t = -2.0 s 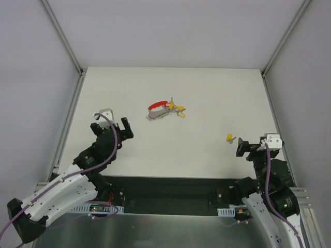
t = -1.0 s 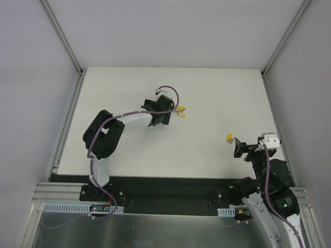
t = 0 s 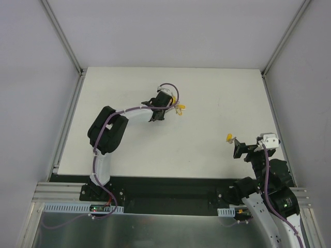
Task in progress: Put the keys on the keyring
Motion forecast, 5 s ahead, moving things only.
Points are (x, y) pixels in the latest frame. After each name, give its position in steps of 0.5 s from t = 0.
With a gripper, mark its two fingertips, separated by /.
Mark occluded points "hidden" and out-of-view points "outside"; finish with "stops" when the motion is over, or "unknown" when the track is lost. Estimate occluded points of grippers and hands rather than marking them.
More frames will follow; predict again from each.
large keyring with red handle: (162, 109) (158, 120) (156, 137) (155, 143) (154, 143) (153, 143) (153, 143) (152, 141) stops
robot's left gripper: (157, 116)/(159, 117) (157, 136)/(157, 136) (147, 155)/(159, 158) (134, 128)/(153, 130) (120, 124)/(139, 129) (101, 124)/(121, 124) (102, 125)/(122, 125) (104, 125)/(124, 125) stops
robot's right gripper: (236, 139)/(258, 137) (236, 139)/(257, 137) (233, 140)/(254, 137) (218, 136)/(237, 128) (181, 150)/(191, 138) (162, 146)/(164, 140) (162, 144)/(163, 140) (163, 140)/(163, 140) (163, 134)/(163, 134) (164, 142)/(165, 140) (166, 141)/(169, 138)

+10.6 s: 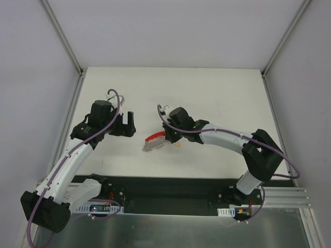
large keyring with red handle: (157, 141) (164, 134) (174, 134) (171, 135) (168, 135) (169, 138) (170, 140) (170, 136) stops
robot's left gripper: (118, 126)/(136, 129) (138, 119)/(150, 128) (162, 116)/(166, 130) (167, 118)/(168, 126) (170, 123)/(170, 126) (171, 125)/(171, 126) (168, 129)/(169, 130) (168, 125)/(168, 126) (169, 125)/(169, 126) stops
robot's right gripper: (166, 138)/(166, 138) (167, 125)/(167, 125) (172, 120)/(172, 120) (171, 122)/(171, 122) (170, 123)/(170, 123) (170, 124)/(170, 124) (175, 126)/(177, 120) (173, 128)/(174, 124) (172, 129)/(173, 125) stops

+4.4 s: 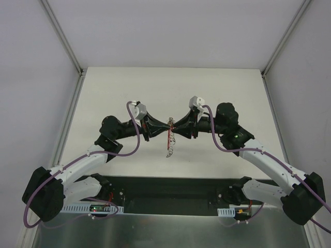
large keyring with red handle: (171, 137) (171, 137) (171, 138) (172, 139) (172, 140) (171, 143) (171, 143) (170, 143) (163, 140) (154, 132) (150, 133)
robot's left gripper: (170, 126)/(170, 126) (170, 126)/(170, 127) (170, 127)/(171, 127) (168, 125)/(170, 133) (167, 125)/(168, 131) (171, 130)/(171, 134) (172, 133)/(172, 134) (169, 132)/(170, 132) (159, 129)/(159, 129) (150, 123)/(150, 123) (147, 122)/(147, 123)
robot's right gripper: (172, 130)/(173, 126) (172, 129)/(172, 127) (172, 128)/(172, 128) (173, 128)/(173, 128) (174, 133)/(174, 133) (174, 135)/(174, 135) (174, 135)/(174, 135) (174, 140)/(177, 125) (201, 123)/(216, 118) (226, 131)/(239, 137) (226, 136)/(236, 140)

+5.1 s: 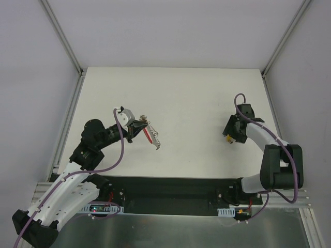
large keyring with red handle: (150, 133) (150, 134) (151, 134) (150, 134) (149, 134) (150, 134) (151, 134) (152, 136) (155, 141) (159, 144) (160, 147)
key with yellow tag: (230, 139) (224, 136) (222, 134) (222, 133) (222, 133) (222, 133) (222, 133) (217, 129) (198, 123) (183, 133) (174, 142)
robot's left gripper: (147, 122)/(147, 123) (147, 123)/(147, 123) (147, 123)/(147, 123) (147, 123)/(147, 123) (147, 123)/(147, 123) (147, 123)/(147, 123) (147, 123)/(148, 123) (149, 125)/(149, 125) (153, 130)/(153, 131) (158, 133)/(158, 134) (160, 139)/(160, 139)
robot's right gripper: (226, 135)/(236, 140) (219, 134)/(229, 139) (209, 126)/(218, 128) (220, 127)/(222, 127) (220, 130)/(222, 130) (221, 130)/(221, 130) (221, 129)/(221, 129) (217, 124)/(217, 124) (200, 119)/(200, 119) (184, 132)/(184, 132) (174, 142)/(174, 142)

